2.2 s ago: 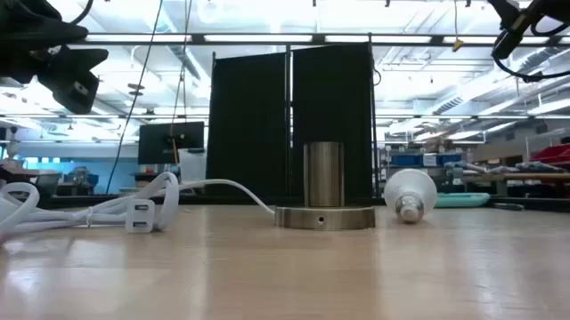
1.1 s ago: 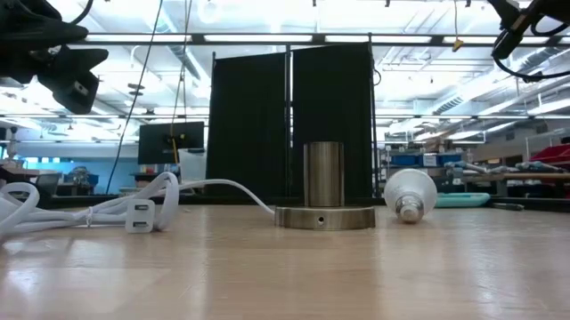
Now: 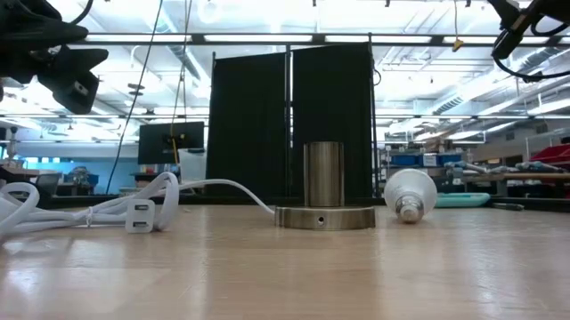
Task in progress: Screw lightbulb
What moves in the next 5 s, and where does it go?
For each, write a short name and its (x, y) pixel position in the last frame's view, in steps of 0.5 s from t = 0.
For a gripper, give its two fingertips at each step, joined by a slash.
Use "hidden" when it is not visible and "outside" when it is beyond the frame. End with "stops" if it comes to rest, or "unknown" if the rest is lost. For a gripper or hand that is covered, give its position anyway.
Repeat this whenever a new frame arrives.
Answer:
robot's left gripper: (106, 61)/(87, 41) (106, 61)/(87, 41) (106, 61)/(87, 41) (106, 61)/(87, 41) (106, 61)/(87, 41) (106, 61)/(87, 41) (106, 61)/(87, 41) (106, 53)/(87, 33) (108, 54)/(90, 35) (109, 50)/(91, 30) (124, 19)/outside
robot's right gripper: outside outside outside outside outside outside outside outside outside (468, 8)/(451, 40) (456, 25)/(439, 52)

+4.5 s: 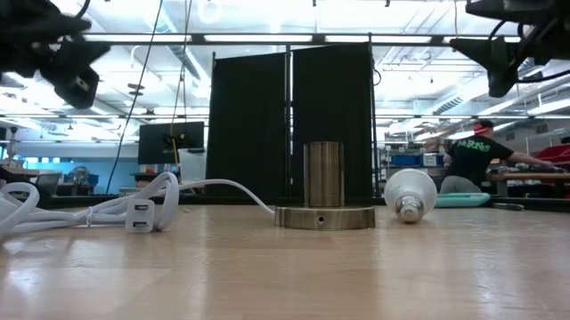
metal lamp base with socket: (324, 190) (324, 190) (324, 190) (324, 190) (324, 190) (324, 190) (324, 190) (322, 190) (315, 190) (311, 190) (308, 190)
robot's left gripper: (109, 50)/(91, 30) (124, 19)/outside (157, 2)/outside (211, 31)/(209, 15) (245, 85)/(244, 69) (258, 149)/(261, 141) (303, 194)/(311, 196) (303, 196)/(311, 200) (295, 201)/(304, 207) (293, 203)/(300, 210) (291, 208)/(297, 215)
robot's right gripper: (468, 8)/(451, 40) (456, 25)/(439, 52) (423, 62)/(414, 78) (416, 70)/(409, 85) (422, 84)/(412, 96) (431, 115)/(422, 120) (431, 106)/(421, 113) (431, 103)/(422, 111) (432, 106)/(420, 112) (424, 101)/(406, 108) (446, 140)/(407, 139)

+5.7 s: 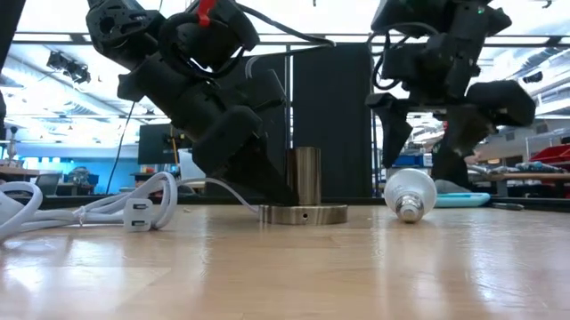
white light bulb: (410, 195) (410, 195) (413, 195) (416, 193) (418, 191) (409, 176) (402, 177) (388, 177) (378, 175) (374, 168) (371, 149)
robot's right gripper: (433, 177)/(386, 167) (433, 190)/(385, 178) (432, 197)/(382, 184) (438, 212)/(396, 204) (438, 208)/(404, 207) (426, 180)/(399, 180) (414, 175)/(389, 176) (391, 179)/(372, 180) (387, 174)/(367, 175) (383, 163)/(362, 170) (377, 126)/(358, 138)

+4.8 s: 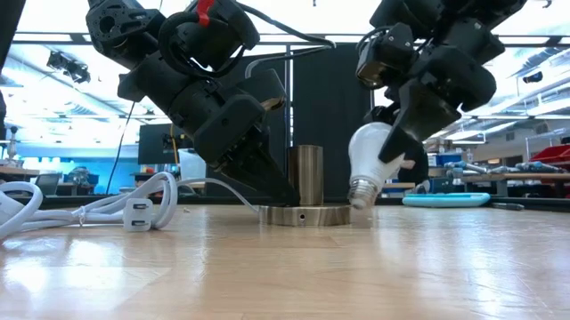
white light bulb: (372, 162) (370, 129) (367, 97) (367, 81) (372, 92) (377, 102) (380, 113) (379, 120) (380, 121) (385, 121) (387, 122)
metal lamp base with socket: (305, 190) (306, 190) (307, 190) (316, 190) (337, 190) (359, 190) (371, 189) stops
white power cord with plug: (107, 206) (107, 206) (107, 206) (117, 206) (143, 207) (170, 207) (185, 207) stops
robot's left gripper: (289, 202)/(295, 203) (303, 190)/(311, 186) (311, 179)/(320, 176) (322, 165)/(327, 164) (340, 172)/(348, 171) (372, 176)/(381, 176) stops
robot's right gripper: (382, 157)/(362, 166) (376, 91)/(359, 102) (370, 77)/(355, 86) (378, 84)/(362, 93) (394, 82)/(376, 91) (398, 89)/(382, 96) (378, 109)/(365, 111) (372, 122)/(358, 122) (371, 126)/(354, 126) (371, 128)/(352, 129) (360, 116)/(343, 120)

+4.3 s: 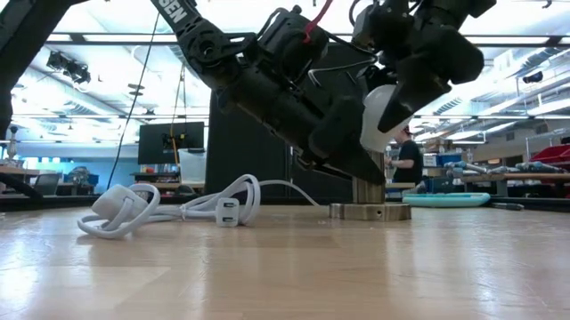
robot's right gripper: (380, 130)/(358, 131) (363, 122)/(345, 125) (361, 105)/(345, 112) (405, 80)/(390, 92) (429, 123)/(419, 132) (419, 123)/(409, 134) (399, 101)/(392, 113) (394, 95)/(388, 109) (373, 85)/(369, 99) (416, 77)/(409, 91) (441, 99)/(431, 116)

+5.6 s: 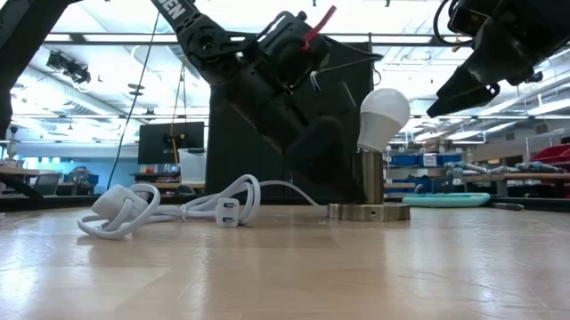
robot's left gripper: (350, 197)/(360, 202) (352, 196)/(361, 202) (350, 197)/(360, 202) (343, 187)/(356, 189) (347, 183)/(358, 183) (352, 173)/(362, 172) (364, 188)/(376, 189) (367, 183)/(380, 184) stops
robot's right gripper: (439, 96)/(429, 113) (439, 97)/(429, 113) (442, 94)/(432, 112) (435, 110)/(427, 124) (420, 121)/(413, 134) (413, 118)/(406, 131) (411, 115)/(405, 129) (408, 112)/(402, 123) (415, 112)/(407, 120) (427, 127)/(408, 127) (390, 121)/(374, 112)

